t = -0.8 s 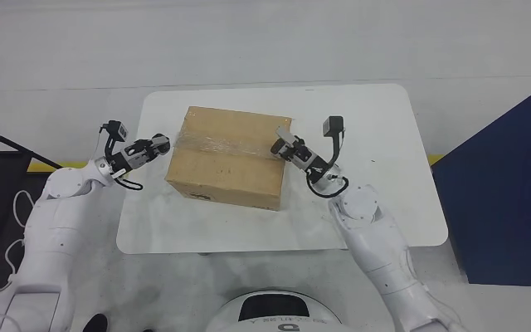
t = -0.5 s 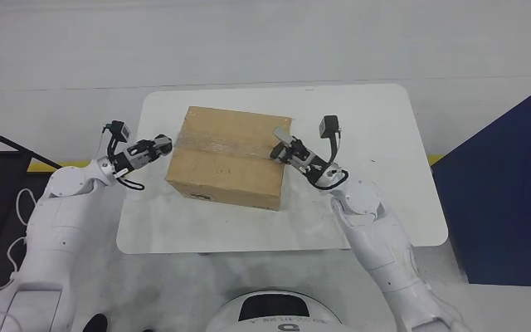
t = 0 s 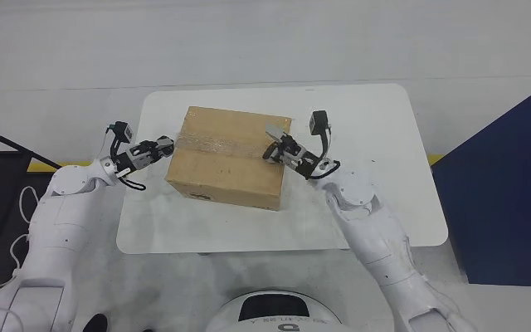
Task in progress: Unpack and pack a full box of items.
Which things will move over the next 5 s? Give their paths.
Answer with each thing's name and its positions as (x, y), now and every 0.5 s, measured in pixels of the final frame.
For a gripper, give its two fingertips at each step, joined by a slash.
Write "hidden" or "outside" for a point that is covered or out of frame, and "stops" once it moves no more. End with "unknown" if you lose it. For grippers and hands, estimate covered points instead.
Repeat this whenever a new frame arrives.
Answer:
robot's right gripper: (264, 124)/(265, 148) (251, 118)/(254, 145) (220, 115)/(237, 146) (188, 114)/(214, 146) (162, 114)/(194, 145) (148, 113)/(181, 145) (162, 106)/(189, 141) (188, 109)/(208, 142) (203, 118)/(220, 150) (241, 123)/(252, 158) (293, 121)/(289, 156)

